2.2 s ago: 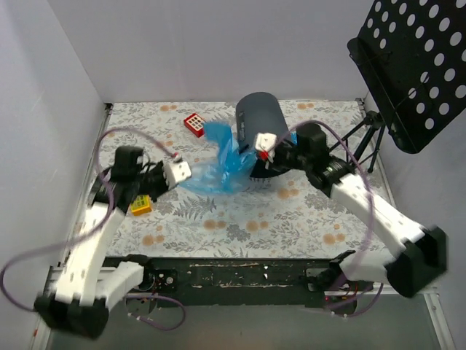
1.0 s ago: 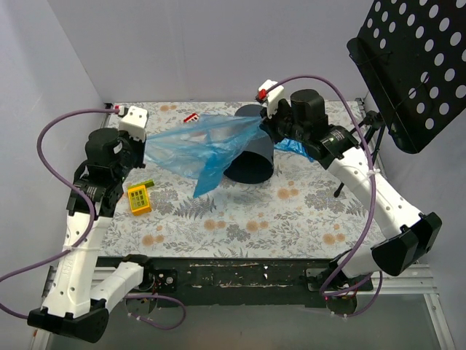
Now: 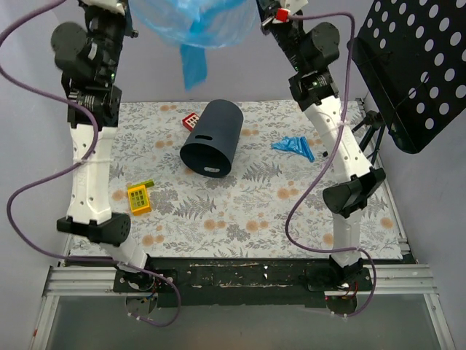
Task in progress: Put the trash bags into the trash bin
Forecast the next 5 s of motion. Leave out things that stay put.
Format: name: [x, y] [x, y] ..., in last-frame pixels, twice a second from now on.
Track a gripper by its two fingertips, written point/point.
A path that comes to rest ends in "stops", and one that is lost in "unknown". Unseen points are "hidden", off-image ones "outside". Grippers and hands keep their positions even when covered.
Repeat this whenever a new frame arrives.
large translucent blue trash bag: [194, 22] [227, 220] [230, 207] [217, 18] [227, 117] [227, 152] [210, 68] [219, 139] [231, 207] [230, 170] [226, 142]
dark grey trash bin: [213, 139] [216, 139] [226, 141] [236, 142] [246, 143] [251, 144] [248, 144] [238, 143] [229, 142] [224, 140] [217, 139]
robot's left gripper: outside [196, 220]/[196, 222] [190, 178]/[191, 180] outside [188, 172]/[189, 174] [169, 138]/[171, 139] outside [201, 204]/[201, 206] [184, 127]/[185, 130] outside [173, 156]/[175, 157]
robot's right gripper: outside [274, 234]/[274, 234] [255, 171]/[255, 171] outside [275, 180]/[275, 180] [260, 120]/[260, 120] outside [268, 229]/[268, 229] [252, 142]/[252, 142] outside [280, 156]/[280, 156]

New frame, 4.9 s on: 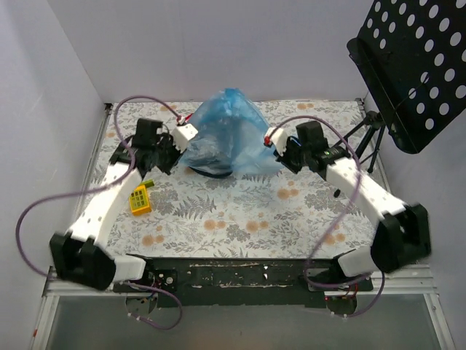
large translucent blue trash bag: [229, 137] [224, 141] [147, 149] [112, 146] [99, 123] [130, 97] [166, 100] [170, 102] [165, 102] [188, 96] [221, 105]
dark grey trash bin: [220, 139] [228, 141] [244, 144] [249, 142] [242, 139] [240, 165] [244, 180] [241, 180] [226, 174] stops
robot's left gripper: [176, 160]/[177, 161] [159, 112]/[161, 113] [72, 92]/[75, 92] [55, 95]/[59, 94] [73, 71]/[76, 71] [116, 21]/[119, 23] [122, 22]/[125, 24] [115, 18]/[118, 20] [122, 1]/[125, 2] [178, 10]/[180, 11] [211, 31]/[212, 32]
robot's right gripper: [281, 160]/[281, 160] [280, 103]/[280, 103] [270, 154]/[280, 135] [266, 160]/[271, 152] [268, 123]/[268, 123] [261, 148]/[261, 148] [264, 155]/[264, 155] [253, 160]/[259, 149] [250, 150]/[260, 134] [285, 129]/[302, 113] [308, 124]/[328, 109]

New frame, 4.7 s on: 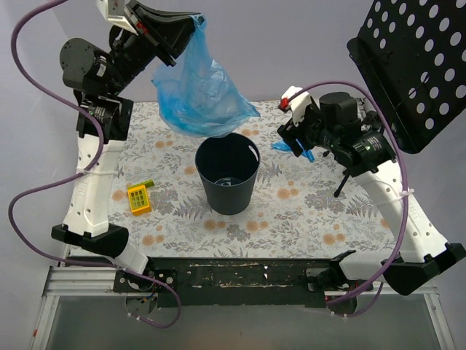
large translucent blue trash bag: [199, 93] [239, 116] [232, 118] [262, 137] [260, 143] [248, 142] [236, 140] [230, 145] [227, 152] [224, 156] [224, 151]
robot's left gripper: [201, 13]/[203, 14] [213, 42]/[215, 44] [238, 48]/[239, 49] [253, 55]/[254, 56] [218, 81]/[220, 83] [204, 51]/[207, 52] [200, 72]/[201, 74] [194, 113]/[195, 115] [190, 129]/[192, 131] [187, 127]/[188, 129] [184, 122]/[186, 124]
robot's right gripper: [285, 139]/[300, 122] [318, 120]/[340, 106] [323, 113]/[345, 101] [335, 113]/[358, 102] [332, 107]/[356, 95] [301, 115]/[318, 100] [282, 117]/[295, 103] [268, 118]/[277, 99] [253, 127]/[257, 107] [243, 121]/[244, 109] [246, 123]/[246, 121]

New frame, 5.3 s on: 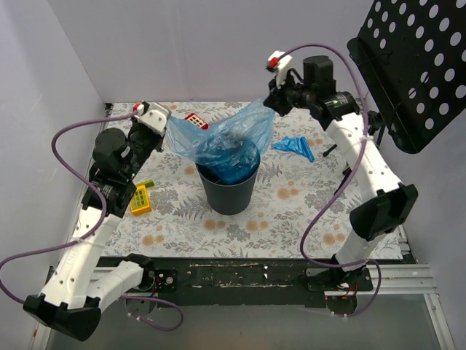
large translucent blue trash bag: [224, 142] [228, 144] [229, 145] [231, 153] [227, 158] [227, 159] [226, 159] [226, 159] [226, 159] [228, 161] [236, 168]
dark grey trash bin: [227, 174] [227, 174] [227, 174] [227, 174] [227, 174] [227, 174] [227, 174] [227, 174] [227, 174] [230, 173] [246, 172]
robot's left gripper: [165, 114]/[167, 115] [153, 135]/[155, 135] [173, 131]/[175, 131] [188, 164]/[190, 164] [175, 187]/[178, 188] [171, 134]/[187, 153] [202, 133]/[211, 145] [212, 145]/[216, 151] [215, 148]/[216, 149] [213, 144]/[215, 146] [215, 138]/[223, 153]
robot's right gripper: [264, 102]/[264, 102] [286, 121]/[286, 121] [277, 126]/[277, 126] [276, 144]/[276, 144] [283, 164]/[289, 161] [277, 141]/[283, 132] [254, 139]/[258, 130] [254, 136]/[254, 136] [252, 139]/[255, 129] [241, 137]/[241, 136] [245, 137]/[245, 136]

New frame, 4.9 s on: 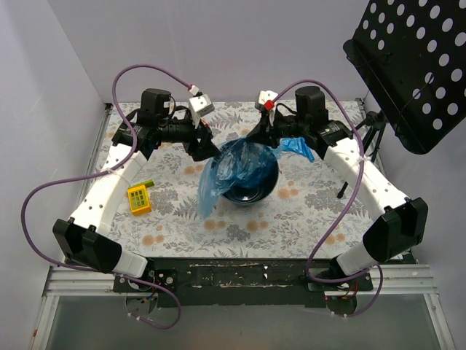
large translucent blue trash bag: [235, 168] [240, 163] [242, 157] [242, 151] [243, 150] [243, 149] [243, 149] [243, 149] [244, 149] [246, 149] [251, 147]
dark grey trash bin: [245, 172] [250, 168] [251, 166] stops
robot's left gripper: [213, 137]/[222, 153] [222, 141]/[228, 154] [231, 136]/[237, 145] [226, 130]/[235, 143] [221, 128]/[231, 141] [221, 133]/[230, 146] [235, 139]/[240, 149] [245, 148]/[246, 150] [243, 146]/[243, 148] [233, 138]/[240, 157] [238, 161]/[239, 163]
robot's right gripper: [246, 137]/[246, 137] [247, 133]/[248, 131] [251, 132]/[254, 127] [247, 136]/[251, 125] [235, 129]/[236, 126] [242, 127]/[242, 127] [254, 142]/[254, 142] [248, 141]/[251, 125] [242, 137]/[243, 122] [244, 132]/[244, 132] [268, 157]/[268, 157]

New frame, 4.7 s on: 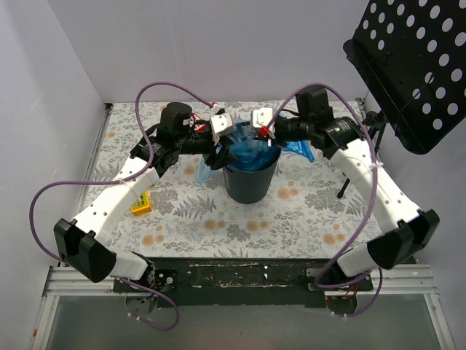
robot's left gripper: [234, 144]/[239, 160] [236, 167]/[237, 169] [230, 193]/[230, 195] [231, 191]/[231, 192] [230, 192]/[231, 194] [229, 190]/[230, 192] [229, 189]/[230, 191] [229, 189]/[230, 191] [230, 192]/[231, 193] [227, 196]/[229, 202] [215, 183]/[221, 199]
robot's right gripper: [252, 138]/[252, 138] [271, 167]/[271, 167] [272, 182]/[272, 182] [282, 180]/[285, 172] [267, 150]/[274, 138] [257, 145]/[264, 133] [269, 137]/[269, 137] [297, 127]/[297, 127] [287, 153]/[287, 153] [287, 156]/[295, 151] [284, 122]/[289, 116]

